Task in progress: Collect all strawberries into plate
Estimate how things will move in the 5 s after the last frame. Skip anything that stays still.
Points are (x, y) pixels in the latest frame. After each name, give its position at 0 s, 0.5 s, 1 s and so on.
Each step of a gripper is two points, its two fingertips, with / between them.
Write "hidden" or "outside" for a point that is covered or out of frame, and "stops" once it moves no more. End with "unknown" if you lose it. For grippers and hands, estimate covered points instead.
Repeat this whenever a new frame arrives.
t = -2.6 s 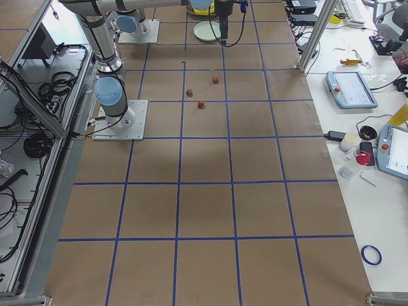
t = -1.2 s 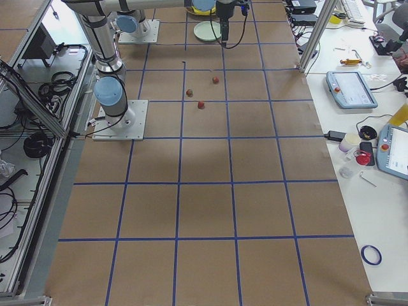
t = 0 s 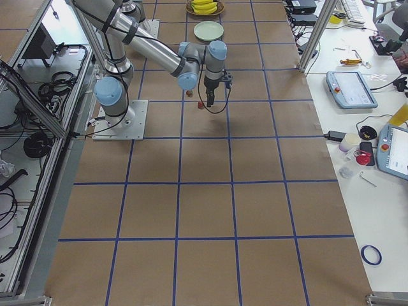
red strawberry: (201, 105) (201, 105) (207, 100) (213, 93) (210, 82) (206, 71) (204, 65) (204, 65) (204, 65) hidden hidden
red strawberry: hidden (215, 80) hidden hidden hidden hidden (215, 80) (215, 80) (216, 79) (217, 75) (213, 67)
robot's right gripper: (208, 94)/(209, 106) (201, 98)/(202, 110) (201, 102)/(201, 108) (213, 93)/(213, 97) (211, 67)/(210, 71) (204, 62)/(203, 66) (208, 59)/(206, 69) (217, 69)/(216, 80) (217, 78)/(216, 85) (219, 76)/(218, 80) (215, 57)/(214, 61)

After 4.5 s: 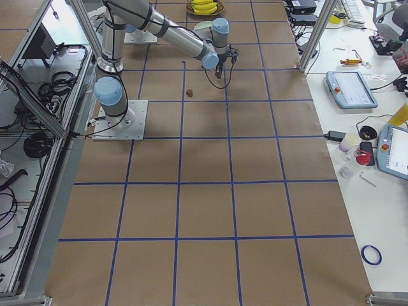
red strawberry: (217, 75) (213, 67) (208, 59) (208, 59) (208, 59) (208, 59) (208, 59) (208, 59) hidden (208, 59) (208, 59)
red strawberry with green top: (189, 93) (189, 93) (189, 93) (189, 93) (189, 93) (189, 93) (189, 92) (191, 87) (200, 72) (207, 54) (207, 53)
robot's right gripper: (219, 75)/(218, 79) (214, 56)/(213, 60) (211, 54)/(209, 61) (220, 60)/(217, 70) (198, 81)/(198, 91) (192, 88)/(192, 98) (191, 92)/(191, 96) (195, 87)/(195, 91) (209, 66)/(209, 70) (209, 52)/(208, 55) (209, 50)/(208, 54)

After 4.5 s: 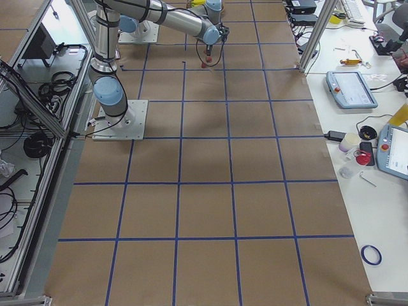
robot's left gripper: outside/(214, 2) outside/(214, 2) outside/(214, 2) outside/(214, 2) outside/(214, 2) outside/(213, 7) (209, 24)/(211, 32) (205, 41)/(206, 50) (205, 46)/(205, 53) (206, 49)/(206, 56) (207, 51)/(207, 54)
robot's right gripper: (210, 51)/(209, 54) (209, 50)/(208, 54) (211, 47)/(209, 57) (214, 55)/(213, 66) (216, 46)/(216, 58) (215, 41)/(215, 53) stops

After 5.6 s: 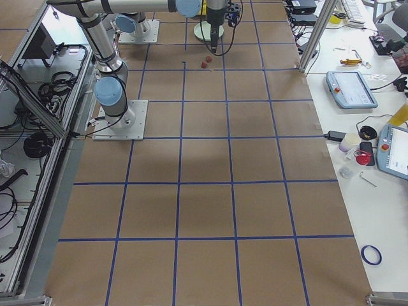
robot's left gripper: (213, 33)/(213, 37) (211, 28)/(211, 32) (213, 32)/(214, 42) (209, 47)/(211, 56) (208, 53)/(209, 62) (208, 56)/(208, 60) (212, 40)/(212, 43) (209, 24)/(208, 28) (207, 27)/(207, 36) (205, 48)/(208, 57) (204, 58)/(206, 67)

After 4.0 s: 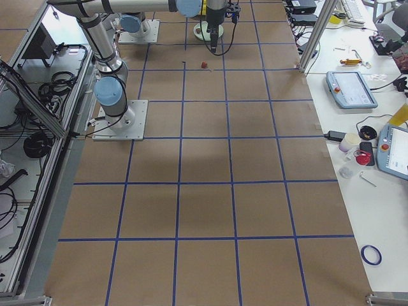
robot's left gripper: (207, 26)/(207, 35) (205, 48)/(208, 57) (204, 58)/(206, 67) (204, 63)/(205, 67) (210, 47)/(211, 50) (208, 28)/(208, 32) (213, 16)/(213, 25) outside outside outside outside

